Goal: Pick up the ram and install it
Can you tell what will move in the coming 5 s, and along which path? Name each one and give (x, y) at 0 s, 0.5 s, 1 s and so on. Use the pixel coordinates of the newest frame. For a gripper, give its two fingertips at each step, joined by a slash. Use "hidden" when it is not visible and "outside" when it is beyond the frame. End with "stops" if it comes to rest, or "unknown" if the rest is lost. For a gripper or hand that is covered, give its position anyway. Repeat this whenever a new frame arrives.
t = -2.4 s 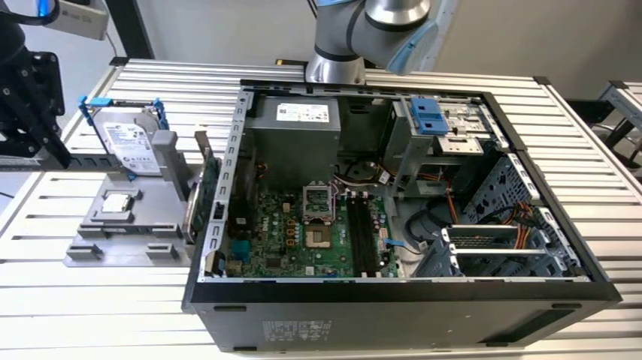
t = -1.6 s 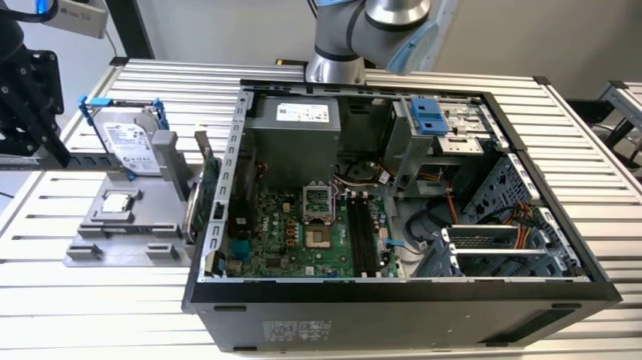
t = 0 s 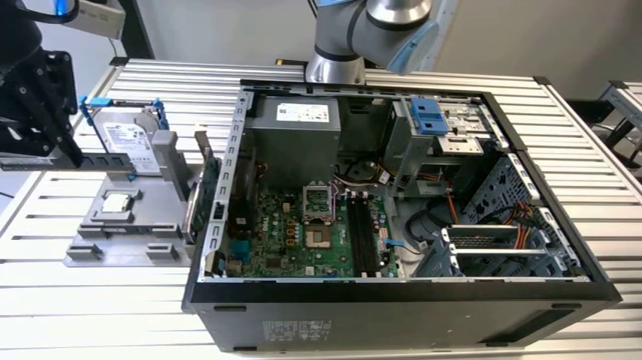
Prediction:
RAM stick: (63, 162) (69, 162) (72, 162) (74, 162) (75, 162) (79, 162) (84, 162) (90, 162) (97, 162) (105, 162) (112, 162)
gripper: (73, 163)/(73, 163) (79, 163)/(79, 163) (83, 163)/(83, 163) (84, 163)/(84, 163) (84, 163)/(84, 163) (87, 163)/(87, 163) (92, 163)/(92, 163) (99, 163)/(99, 163) (106, 163)/(106, 163) (114, 163)/(114, 163) (121, 163)/(121, 163)

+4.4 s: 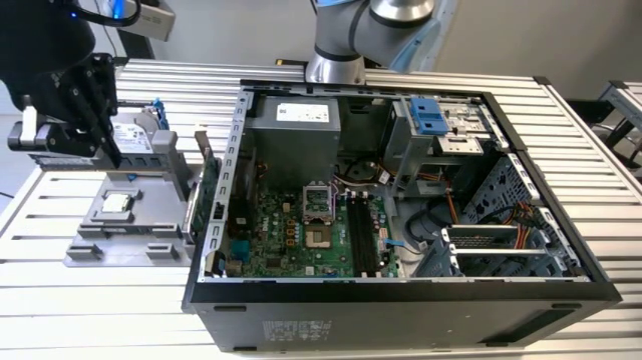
RAM stick: (103, 162) (111, 162) (118, 162) (127, 163) (136, 163) (145, 163) (155, 163) (164, 163) (174, 163) (184, 163) (194, 163)
gripper: (112, 163)/(112, 163) (120, 163)/(120, 163) (128, 163)/(128, 163) (136, 163)/(136, 163) (146, 163)/(146, 163) (157, 164)/(157, 164) (167, 164)/(167, 164) (178, 164)/(178, 164) (188, 164)/(188, 164) (198, 164)/(198, 164) (207, 164)/(207, 164)

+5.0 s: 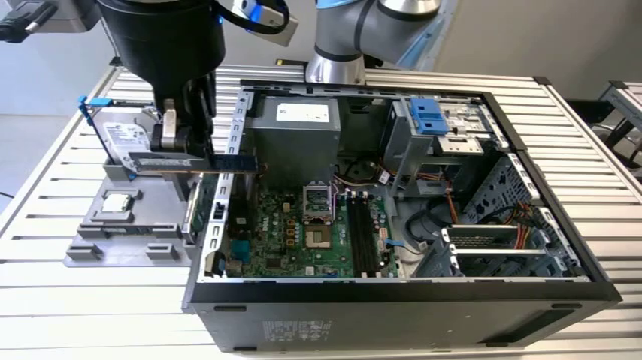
RAM stick: (194, 163) (203, 163) (213, 164) (222, 164) (232, 164) (240, 164) (248, 164) (256, 164) (264, 164) (270, 164) (276, 164)
gripper: (207, 164)/(207, 164) (216, 164)/(216, 164) (225, 164)/(225, 164) (234, 164)/(234, 164) (242, 164)/(242, 164) (250, 165)/(250, 165) (257, 165)/(257, 165) (265, 165)/(265, 165) (272, 165)/(272, 165) (279, 165)/(279, 165) (286, 165)/(286, 165)

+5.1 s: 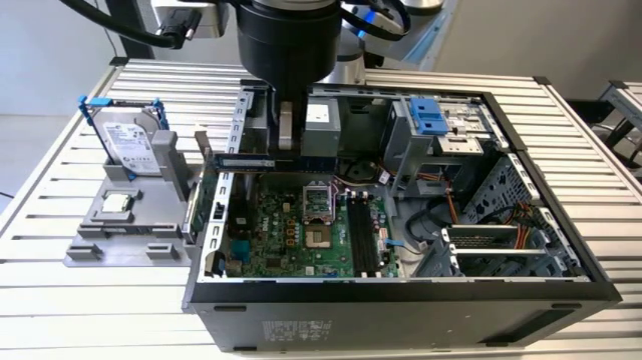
RAM stick: (277, 164) (283, 163) (291, 163) (299, 163) (309, 163) (320, 163) (332, 163) (341, 163) (350, 164) (360, 164) (368, 164)
gripper: (287, 165)/(287, 165) (294, 165)/(294, 165) (301, 165)/(301, 165) (310, 165)/(310, 165) (320, 165)/(320, 165) (331, 165)/(331, 165) (340, 165)/(340, 165) (349, 166)/(349, 166) (358, 166)/(358, 166) (367, 166)/(367, 166) (375, 166)/(375, 166)

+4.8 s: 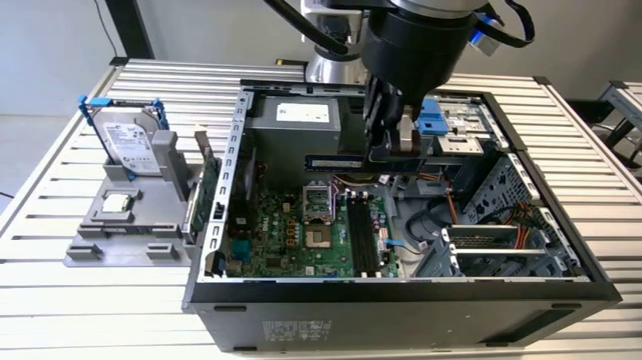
RAM stick: (365, 164) (373, 164) (382, 164) (390, 164) (397, 164) (402, 164) (405, 163) (403, 156) (401, 148) stops
gripper: (372, 166)/(372, 166) (380, 166)/(380, 166) (387, 166)/(387, 166) (394, 166)/(394, 166) (400, 166)/(400, 166) (405, 166)/(405, 166) (408, 163)/(408, 163) (408, 156)/(408, 156) (406, 149)/(406, 149) stops

